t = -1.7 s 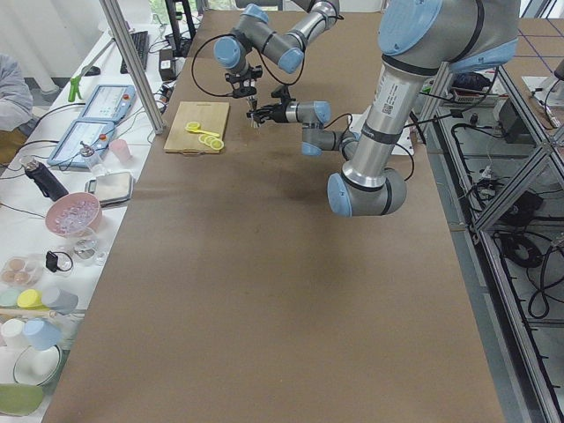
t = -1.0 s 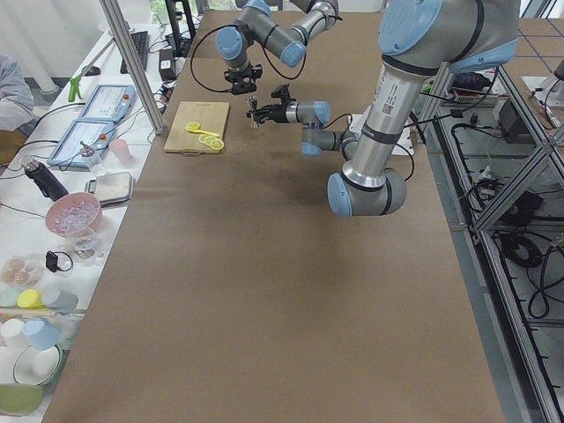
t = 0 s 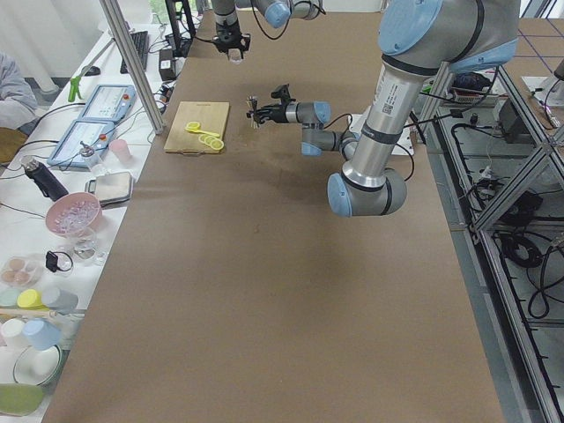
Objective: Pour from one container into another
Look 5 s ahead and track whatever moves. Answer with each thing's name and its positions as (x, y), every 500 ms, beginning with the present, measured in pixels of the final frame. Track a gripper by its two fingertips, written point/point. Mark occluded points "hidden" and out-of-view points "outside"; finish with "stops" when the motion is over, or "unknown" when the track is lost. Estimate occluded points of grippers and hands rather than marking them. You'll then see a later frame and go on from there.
steel jigger: (253, 112) (253, 113) (254, 115) (253, 119) (250, 137) (245, 156) (243, 173) (247, 189) (250, 205) (265, 216) (276, 225)
small clear glass: (235, 56) (244, 53) (253, 51) (262, 50) (274, 51) (280, 54) (279, 57) (278, 59) stops
robot's left gripper: (247, 116)/(250, 114) (247, 116)/(250, 114) (247, 118)/(249, 116) (248, 120)/(250, 118) (246, 135)/(249, 133) (237, 158)/(240, 156) (235, 180)/(238, 178) (242, 201)/(245, 198) (242, 207)/(245, 204) (265, 214)/(267, 210) (269, 233)/(270, 229)
robot's right gripper: (244, 62)/(233, 63) (251, 50)/(241, 50) (261, 51)/(250, 51) (271, 57)/(261, 58) (283, 56)/(274, 57) (286, 60)/(278, 61) (285, 64)/(276, 65) (282, 67)/(274, 67) stops

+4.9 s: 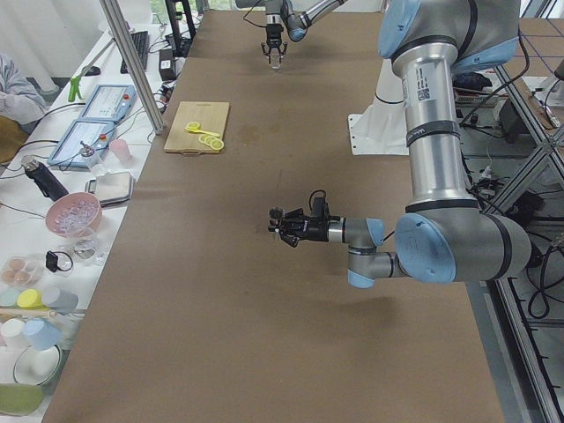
steel jigger: (276, 224) (276, 228) (277, 233) stops
robot's left gripper: (268, 228)/(270, 223) (270, 241)/(270, 236) (270, 243)/(270, 238) (270, 241)/(270, 236) (270, 241)/(270, 236) (274, 248)/(273, 228) (276, 251)/(275, 228) (276, 237)/(275, 214) (279, 216)/(279, 197) (283, 193)/(286, 178) (256, 195)/(268, 187)
robot's right gripper: (281, 68)/(272, 68) (283, 67)/(268, 67) (280, 67)/(264, 67) (280, 67)/(264, 67) (279, 66)/(262, 67) (273, 63)/(257, 63) (253, 52)/(238, 48) (240, 40)/(230, 34) (240, 28)/(236, 21) (250, 19)/(250, 11) (255, 16)/(257, 8)

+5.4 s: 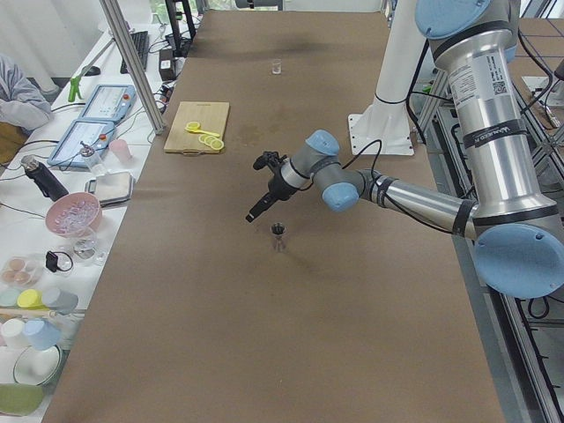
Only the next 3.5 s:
robot's left gripper: (248, 219)/(262, 208) (240, 256)/(255, 236) (246, 283)/(261, 256) (260, 304)/(267, 271) (274, 326)/(278, 292) (281, 344)/(281, 307) (281, 345)/(280, 307) (270, 322)/(273, 285)
robot's right gripper: (254, 14)/(256, 5) (257, 11)/(261, 4) (270, 10)/(275, 3) (275, 13)/(278, 6) stops

